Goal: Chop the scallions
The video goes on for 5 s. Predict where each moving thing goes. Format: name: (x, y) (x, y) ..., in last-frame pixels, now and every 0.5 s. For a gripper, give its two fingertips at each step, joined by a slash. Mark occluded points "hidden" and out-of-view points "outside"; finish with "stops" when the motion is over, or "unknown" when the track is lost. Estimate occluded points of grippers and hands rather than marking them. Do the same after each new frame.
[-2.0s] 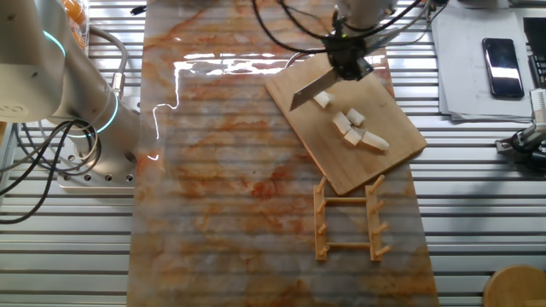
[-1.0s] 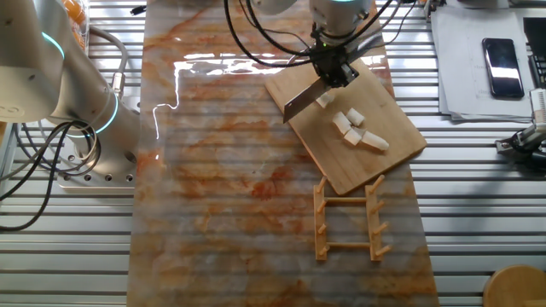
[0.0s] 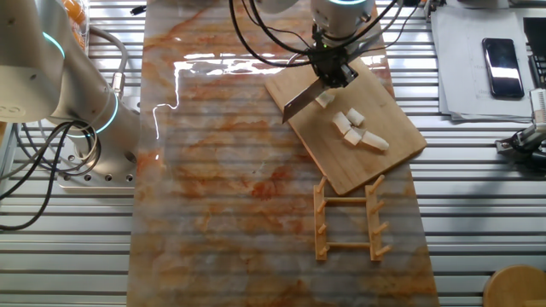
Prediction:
steel cleaver knife: (324, 84) (323, 82) (322, 81) (322, 83) (321, 87) (320, 92) (318, 96) (324, 92) (329, 97) (334, 95) (344, 83)
pale scallion chunk: (324, 99) (323, 98) (323, 98) (324, 100) (325, 102) (326, 106) (326, 108) (329, 107) (334, 110) (338, 107) (346, 97)
gripper: (326, 87)/(326, 87) (324, 84)/(324, 84) (324, 84)/(324, 84) (323, 87)/(324, 87) (323, 90)/(323, 90) (320, 96)/(321, 96) (320, 99)/(320, 99) (326, 98)/(326, 98) (332, 101)/(332, 102) (334, 98)/(334, 99) (345, 88)/(345, 88)

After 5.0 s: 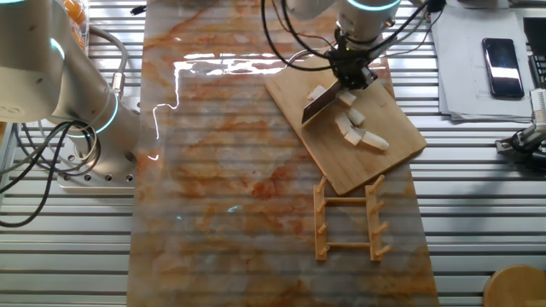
steel cleaver knife: (344, 83) (341, 85) (331, 92) (329, 93) (333, 93) (334, 93) (334, 93) (334, 93) (335, 84) (337, 66) (342, 57)
pale scallion chunk: (317, 94) (317, 94) (313, 95) (313, 96) (314, 97) (311, 101) (309, 105) stops
gripper: (344, 88)/(345, 89) (341, 90)/(341, 90) (328, 97)/(328, 98) (325, 99)/(326, 100) (336, 95)/(336, 96) (346, 88)/(346, 88) (340, 91)/(340, 92) (329, 101)/(330, 101) (336, 90)/(337, 91) (340, 68)/(340, 68) (342, 61)/(342, 61)

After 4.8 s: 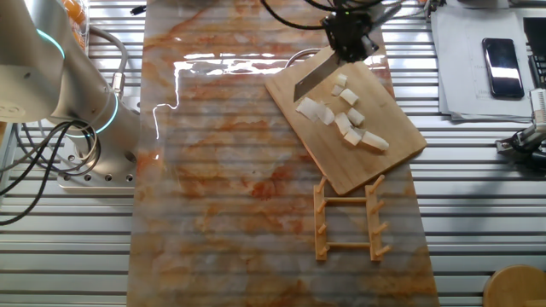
steel cleaver knife: (340, 61) (345, 52) (345, 44) (341, 32) (344, 42) (348, 58) (352, 70) (352, 70) (356, 100) (363, 135) (375, 153)
gripper: (340, 62)/(341, 62) (347, 56)/(348, 56) (347, 51)/(347, 51) (340, 36)/(340, 36) (342, 47)/(342, 47) (352, 73)/(352, 73) (353, 77)/(353, 77) (351, 79)/(352, 79) (354, 114)/(354, 114) (362, 147)/(362, 147) (379, 163)/(380, 163)

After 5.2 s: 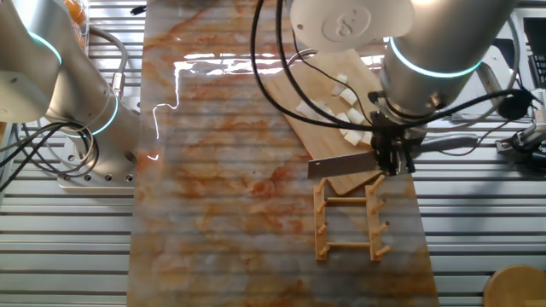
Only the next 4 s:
steel cleaver knife: (381, 159) (381, 171) (381, 177) (380, 184) (374, 189) (372, 192) (367, 198) (364, 196) (362, 193)
gripper: (380, 165)/(380, 166) (380, 178)/(380, 178) (379, 184)/(379, 184) (376, 190)/(376, 191) (371, 195)/(371, 195) (368, 197)/(368, 197) (366, 200)/(366, 201) (366, 195)/(368, 206) (367, 179)/(371, 197)

